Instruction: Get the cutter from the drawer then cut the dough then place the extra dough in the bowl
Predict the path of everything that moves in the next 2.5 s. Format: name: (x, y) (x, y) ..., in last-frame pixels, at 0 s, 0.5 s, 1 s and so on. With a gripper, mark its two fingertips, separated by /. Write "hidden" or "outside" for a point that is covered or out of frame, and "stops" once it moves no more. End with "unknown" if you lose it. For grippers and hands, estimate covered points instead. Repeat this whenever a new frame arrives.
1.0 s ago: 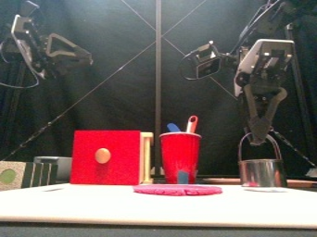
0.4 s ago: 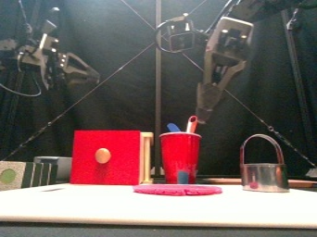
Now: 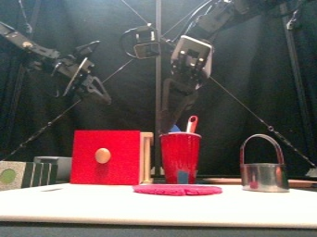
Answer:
robot's left gripper: (103, 101)/(109, 96) (118, 116)/(119, 115) (129, 139)/(130, 140) (133, 141)/(132, 141) (130, 147)/(129, 147) (130, 147)/(129, 147)
robot's right gripper: (165, 120)/(165, 122) (136, 138)/(136, 138) (105, 139)/(106, 140) (102, 145)/(103, 145) (94, 144)/(95, 144) (99, 154)/(99, 154)

